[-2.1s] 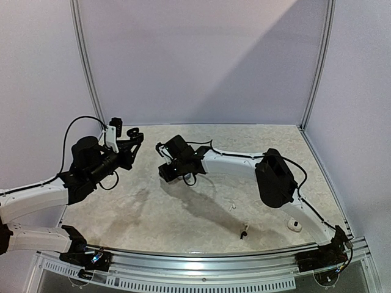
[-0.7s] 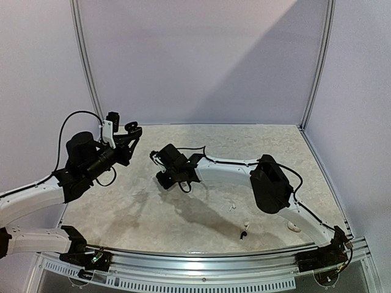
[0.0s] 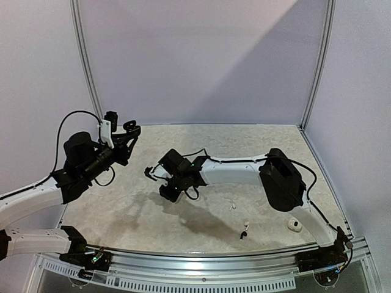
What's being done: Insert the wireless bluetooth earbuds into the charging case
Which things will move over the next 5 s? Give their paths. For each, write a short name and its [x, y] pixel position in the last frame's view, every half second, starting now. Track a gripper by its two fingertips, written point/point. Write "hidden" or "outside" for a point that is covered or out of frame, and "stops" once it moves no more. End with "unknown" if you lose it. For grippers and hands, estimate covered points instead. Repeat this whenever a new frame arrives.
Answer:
black charging case: [132, 127] [131, 128] [132, 129] [132, 132] [132, 132] [132, 133] stops
robot's left gripper: [131, 135]/[136, 136] [131, 136]/[136, 137] [131, 137]/[136, 138] [131, 138]/[136, 140] [131, 138]/[136, 140] [131, 140]/[136, 142] stops
robot's right gripper: [162, 197]/[164, 194] [185, 229]/[185, 225] [207, 237]/[204, 224] [184, 219]/[186, 215] [187, 225]/[188, 224] [191, 231]/[192, 230] [201, 235]/[202, 234] [194, 233]/[200, 226] [191, 226]/[203, 215] [197, 230]/[205, 222] [199, 229]/[204, 224]

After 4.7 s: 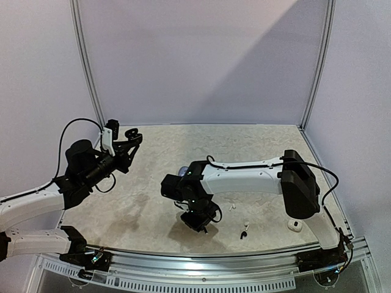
black charging case: [134, 135] [134, 135] [134, 135] [139, 131] [148, 133] [151, 135] stops
black earbud: [203, 230] [203, 230] [203, 230] hidden [150, 117] [151, 121] [152, 123] [155, 125] [157, 127] stops
robot's left gripper: [133, 142]/[137, 144] [133, 143]/[137, 144] [133, 142]/[137, 144] [138, 140]/[142, 143] [148, 139]/[151, 144] [150, 140]/[153, 146] stops
robot's right gripper: [198, 230]/[205, 223] [199, 229]/[204, 225] [201, 229]/[204, 226] [186, 193]/[190, 190] [161, 108]/[165, 104] [151, 120]/[154, 116] [153, 126]/[156, 122] [157, 127]/[160, 123] stops

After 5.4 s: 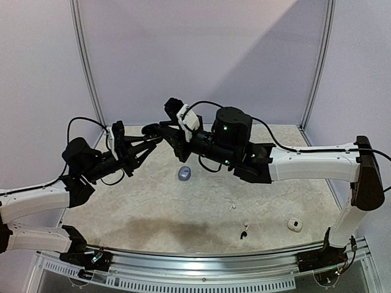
robot's right gripper: [158, 129]/[161, 125] [156, 128]/[160, 123] [154, 128]/[158, 123] [154, 129]/[158, 124] [152, 129]/[160, 120] [147, 130]/[158, 116] [145, 131]/[158, 115] [161, 113]/[166, 108] [158, 135]/[161, 132] [157, 135]/[159, 133] [186, 115]/[195, 112]

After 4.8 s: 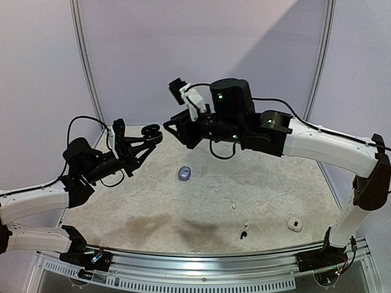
black charging case: [152, 134] [149, 135] [150, 137] [151, 140] [150, 143] [150, 143] [150, 144] [150, 145] [151, 145] [149, 141] [145, 134]
black earbud: [243, 234] [243, 234] [243, 234] [243, 234] [243, 234] [243, 234] [245, 236] [248, 237] [247, 237] [220, 207] [163, 141]
robot's left gripper: [151, 140]/[154, 144] [148, 142]/[151, 146] [151, 144]/[154, 148] [150, 147]/[153, 152] [150, 149]/[153, 154] [150, 149]/[153, 154] [150, 149]/[153, 154] [150, 150]/[153, 155] [150, 150]/[153, 155] [150, 149]/[153, 154] [144, 139]/[148, 143]
robot's right gripper: [165, 125]/[172, 120] [230, 177]/[248, 178] [237, 218]/[255, 220] [239, 229]/[255, 232] [240, 233]/[248, 235] [241, 234]/[248, 235] [244, 235]/[252, 236] [244, 235]/[253, 234] [244, 234]/[251, 234] [237, 225]/[241, 225] [149, 113]/[153, 112]

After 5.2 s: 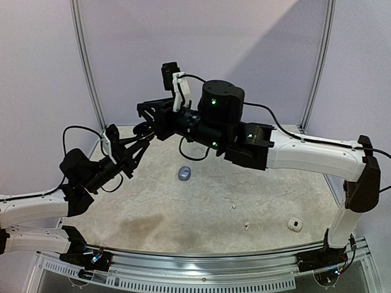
black charging case: [144, 131] [142, 132] [142, 131] [142, 131] [143, 131] [144, 133] [145, 135] [149, 141] [156, 153] [164, 165] [163, 158]
black earbud: [140, 114] [136, 123] [136, 126] [136, 129] [136, 131] hidden hidden hidden hidden hidden hidden
robot's left gripper: [144, 137]/[148, 142] [143, 135]/[147, 140] [143, 135]/[147, 139] [143, 135]/[148, 139] [143, 135]/[147, 140] [144, 138]/[149, 142] [147, 141]/[150, 145] [145, 144]/[149, 147] [158, 159]/[160, 166] [161, 165]/[163, 172] [160, 160]/[163, 164]
robot's right gripper: [139, 107]/[143, 106] [137, 119]/[141, 117] [137, 123]/[141, 121] [136, 127]/[140, 125] [136, 130]/[143, 127] [137, 131]/[144, 128] [136, 131]/[147, 126] [139, 136]/[151, 128] [160, 114]/[173, 111] [156, 155]/[166, 150] [214, 147]/[229, 145]

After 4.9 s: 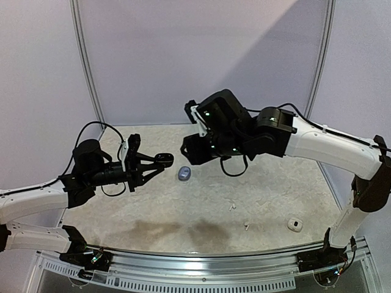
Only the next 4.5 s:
black charging case: [164, 160] [161, 151] [157, 168] [155, 175] stops
white charging case: [294, 225] [294, 225] [294, 225] [294, 225] [294, 225] [292, 207] [223, 138] hidden hidden [166, 150]
robot's left gripper: [161, 162]/[163, 167] [158, 154]/[161, 156] [155, 171]/[158, 169] [145, 179]/[160, 168] [129, 173]/[148, 164] [131, 169]/[147, 161] [142, 104]/[151, 106] [165, 123]/[169, 130] [168, 125]/[170, 128] [167, 135]/[168, 138]
robot's right gripper: [183, 150]/[197, 145] [279, 192]/[299, 195] [284, 213]/[305, 221] [282, 219]/[303, 227] [287, 222]/[302, 228] [285, 212]/[297, 216] [216, 132]/[232, 125] [169, 131]/[184, 118] [159, 136]/[174, 121] [160, 151]/[180, 127]

